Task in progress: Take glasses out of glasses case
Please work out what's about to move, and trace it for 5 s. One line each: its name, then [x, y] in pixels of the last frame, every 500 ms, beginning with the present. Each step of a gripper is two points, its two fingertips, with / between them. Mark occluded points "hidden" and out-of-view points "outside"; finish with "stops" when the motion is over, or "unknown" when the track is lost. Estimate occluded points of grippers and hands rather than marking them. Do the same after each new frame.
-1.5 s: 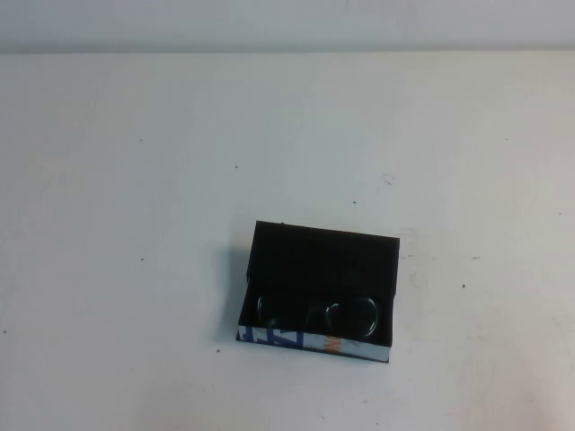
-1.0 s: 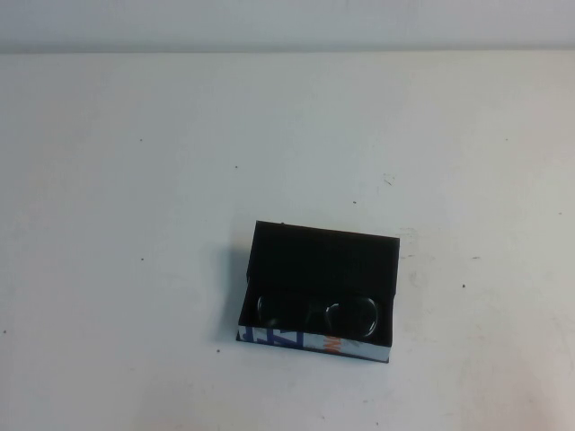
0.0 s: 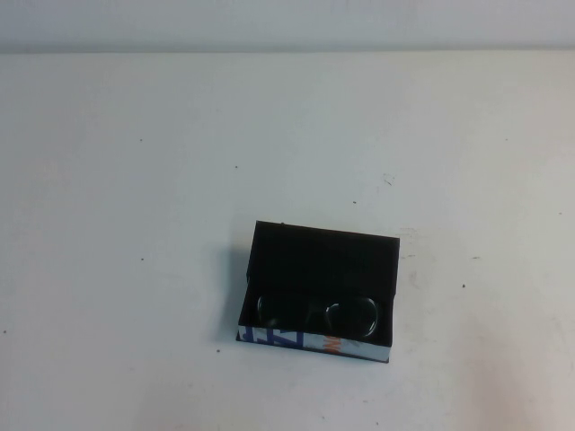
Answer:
black-framed glasses: [318, 315] [318, 315] [318, 315] [318, 318] [319, 322] [319, 327] [319, 330] [320, 330] [322, 322] stops
black glasses case with printed side: [320, 291] [320, 291] [320, 291] [320, 294] [320, 298] [321, 303] [321, 305] [321, 305] [323, 303] stops
robot's right gripper: outside outside outside outside [573, 279]/[573, 279] [451, 267]/[451, 267] [363, 297]/[363, 296] [321, 302]/[333, 278] [321, 318]/[333, 294] [320, 323]/[329, 305] [326, 319]/[327, 317]

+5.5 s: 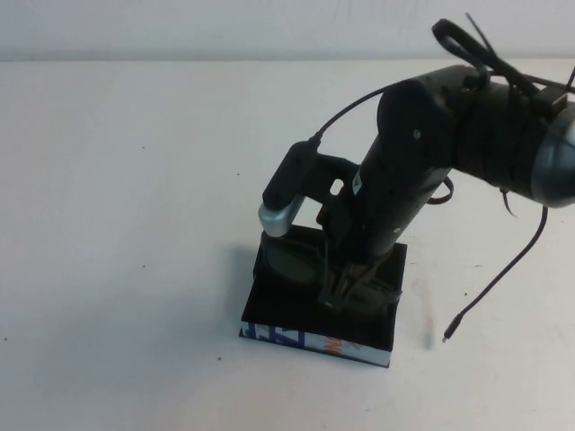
black-framed glasses: [329, 279] [411, 215] [528, 252] [546, 317] [548, 347] [555, 348] [562, 349] stops
robot's right gripper: [330, 279]/[331, 278] [422, 223]/[423, 222] [544, 266]/[546, 266] [562, 332]/[564, 332] [556, 329]/[569, 333] [562, 296]/[565, 297] outside outside outside outside outside

